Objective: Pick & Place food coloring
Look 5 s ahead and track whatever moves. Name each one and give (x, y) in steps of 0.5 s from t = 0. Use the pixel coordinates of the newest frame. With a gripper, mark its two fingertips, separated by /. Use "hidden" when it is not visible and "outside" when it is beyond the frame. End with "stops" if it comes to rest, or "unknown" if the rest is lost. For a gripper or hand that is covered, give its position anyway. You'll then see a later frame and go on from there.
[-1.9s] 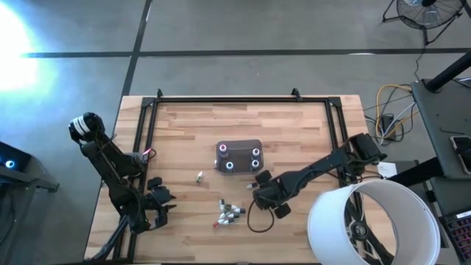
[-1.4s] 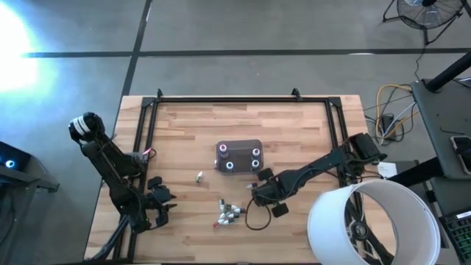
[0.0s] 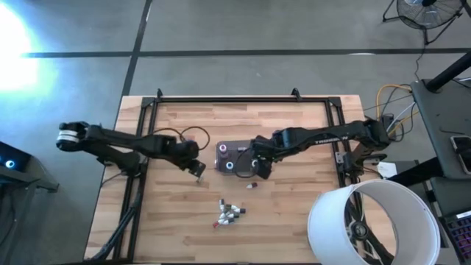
green-capped food coloring bottle: (199, 177) (199, 177) (199, 177) (191, 183) (191, 183) (191, 183) (191, 184) (191, 184) hidden hidden hidden
robot's left gripper: (196, 167)/(200, 169) (198, 171)/(202, 174) (198, 174)/(201, 176) (202, 175)/(202, 175) (191, 173)/(193, 174) (190, 176)/(197, 179) (191, 182)/(198, 184) (192, 181)/(195, 182) (208, 163)/(210, 164) (239, 146)/(242, 149) (206, 148)/(212, 155)
robot's right gripper: (261, 163)/(268, 152) (269, 167)/(277, 158) (271, 166)/(280, 158) (270, 164)/(279, 156) (270, 163)/(279, 156) (270, 162)/(278, 154) (270, 162)/(278, 154) (270, 161)/(278, 153) (275, 141)/(284, 134) stops

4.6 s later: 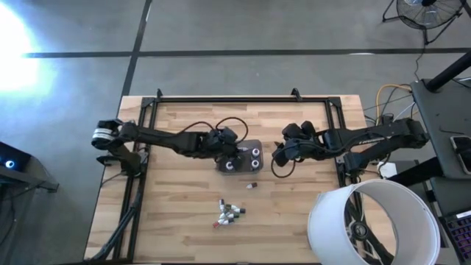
small white food coloring bottle: (216, 163) hidden hidden hidden (216, 163) (216, 163) (216, 163) (224, 154) (232, 145) (242, 155) (244, 165)
robot's left gripper: (237, 145)/(241, 149) (203, 152)/(209, 159) (213, 158)/(218, 164) (213, 156)/(217, 162) (214, 161)/(218, 168) (214, 159)/(219, 164) (212, 160)/(218, 165) (214, 162)/(215, 165) (222, 143)/(224, 145) (239, 142)/(242, 147) (209, 148)/(212, 158)
robot's right gripper: (276, 142)/(284, 135) (277, 143)/(285, 135) (278, 145)/(286, 137) (278, 145)/(286, 137) (279, 146)/(287, 139) (280, 146)/(288, 139) (281, 146)/(289, 139) (281, 146)/(289, 139) (281, 145)/(289, 137) (280, 151)/(287, 143) (261, 190)/(261, 179)

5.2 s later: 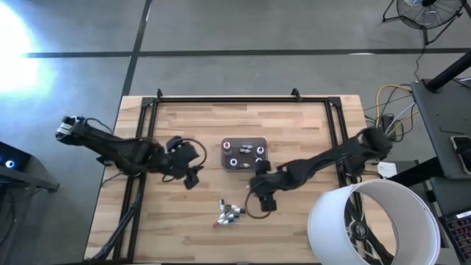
brown-capped food coloring bottle: (252, 185) hidden hidden hidden hidden hidden hidden hidden (253, 150) stops
robot's left gripper: (199, 155)/(203, 164) (188, 160)/(192, 169) (184, 158)/(188, 167) (186, 157)/(190, 165) (186, 157)/(190, 165) (186, 156)/(191, 163) (186, 155)/(191, 162) (188, 158)/(192, 166) (209, 196)/(205, 205) (225, 202)/(217, 208) (227, 201)/(222, 205)
robot's right gripper: (254, 195)/(253, 183) (248, 196)/(248, 185) (252, 191)/(253, 181) (262, 190)/(265, 180) (257, 192)/(259, 182) (260, 189)/(260, 185) (252, 171)/(253, 169) (251, 161)/(257, 151) (262, 202)/(268, 189) (266, 210)/(271, 197) (270, 210)/(274, 198)

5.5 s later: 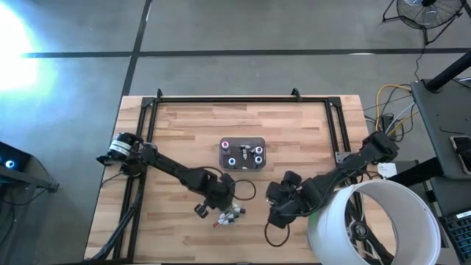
black-capped food coloring bottle: (240, 211) (240, 211) (240, 211) (240, 211) (240, 211) hidden hidden hidden hidden (237, 195) (237, 197)
robot's left gripper: (223, 201)/(221, 203) (239, 152)/(239, 155) (237, 135)/(238, 143) (206, 172)/(205, 182) (199, 195)/(198, 204) (195, 194)/(195, 203) (195, 194)/(195, 203) (195, 194)/(195, 203) (196, 192)/(195, 201) (196, 191)/(196, 200) (203, 187)/(204, 196)
robot's right gripper: (272, 205)/(276, 194) (278, 196)/(285, 186) (276, 195)/(283, 185) (260, 204)/(262, 192) (246, 217)/(246, 206) (242, 216)/(243, 206) (238, 215)/(240, 206) (237, 213)/(239, 205) (244, 205)/(245, 202) (246, 158)/(248, 156) (243, 158)/(249, 148)

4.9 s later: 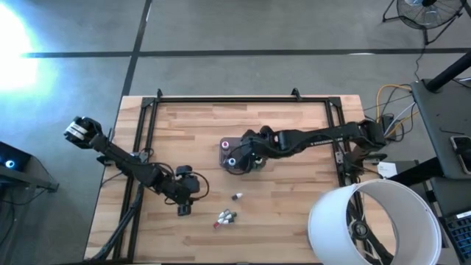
black-capped food coloring bottle: (237, 197) hidden hidden hidden hidden hidden hidden hidden (235, 149) stops
robot's left gripper: (200, 189)/(200, 198) (225, 186)/(227, 193) (238, 191)/(240, 199) (236, 188)/(238, 195) (234, 189)/(234, 192) (244, 174)/(244, 176) (258, 144)/(258, 146) (241, 142)/(242, 145) (226, 150)/(227, 159) (205, 194)/(204, 203) (205, 211)/(206, 220)
robot's right gripper: (242, 154)/(248, 145) (260, 175)/(267, 165) (275, 179)/(283, 170) (280, 178)/(289, 170) (279, 177)/(288, 169) (277, 171)/(286, 164) (282, 166)/(291, 159) (281, 170)/(290, 163) (265, 185)/(272, 175) (245, 203)/(247, 190) (231, 218)/(229, 205)

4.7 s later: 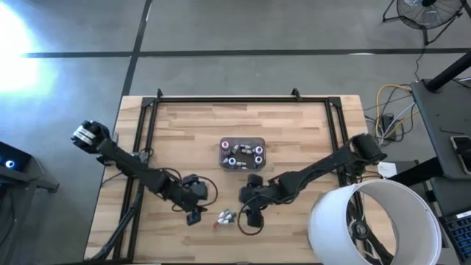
small white food coloring bottle: (224, 214) hidden hidden hidden hidden hidden hidden (241, 156) stops
robot's left gripper: (207, 200)/(207, 209) (203, 212)/(205, 221) (203, 208)/(206, 217) (202, 206)/(205, 214) (201, 205)/(205, 213) (201, 203)/(205, 212) (202, 201)/(206, 210) (209, 211)/(210, 220) (217, 215)/(220, 225) (220, 220)/(224, 229) (220, 216)/(223, 222)
robot's right gripper: (241, 211)/(242, 198) (225, 220)/(223, 208) (222, 218)/(220, 207) (224, 217)/(221, 207) (222, 212)/(221, 207) (216, 180)/(217, 176) (240, 154)/(243, 149) (247, 179)/(250, 165) (260, 196)/(265, 183) (263, 198)/(269, 186) (264, 197)/(270, 186)

